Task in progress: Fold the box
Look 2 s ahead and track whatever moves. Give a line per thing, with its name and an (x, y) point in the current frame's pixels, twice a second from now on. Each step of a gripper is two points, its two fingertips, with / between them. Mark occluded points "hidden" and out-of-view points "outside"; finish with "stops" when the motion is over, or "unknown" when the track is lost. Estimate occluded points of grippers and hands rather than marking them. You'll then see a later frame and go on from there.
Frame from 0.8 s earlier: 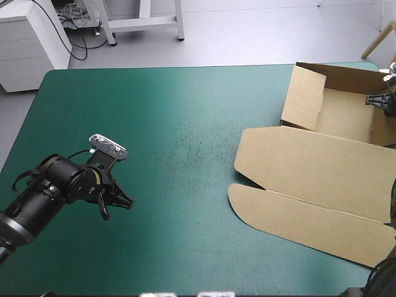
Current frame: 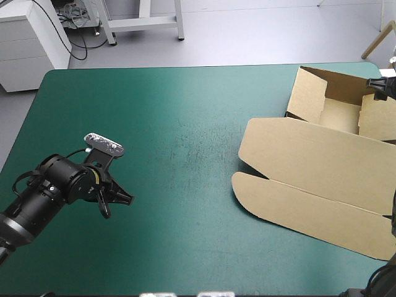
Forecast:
left gripper: (107, 176)/(111, 179) (108, 173)/(111, 176) (94, 179)/(99, 181) (75, 224)/(80, 225) (72, 235)/(77, 237)
right gripper: (376, 98)/(380, 98) (367, 90)/(371, 89) (339, 124)/(343, 122) (330, 204)/(335, 203) (326, 228)/(331, 227)

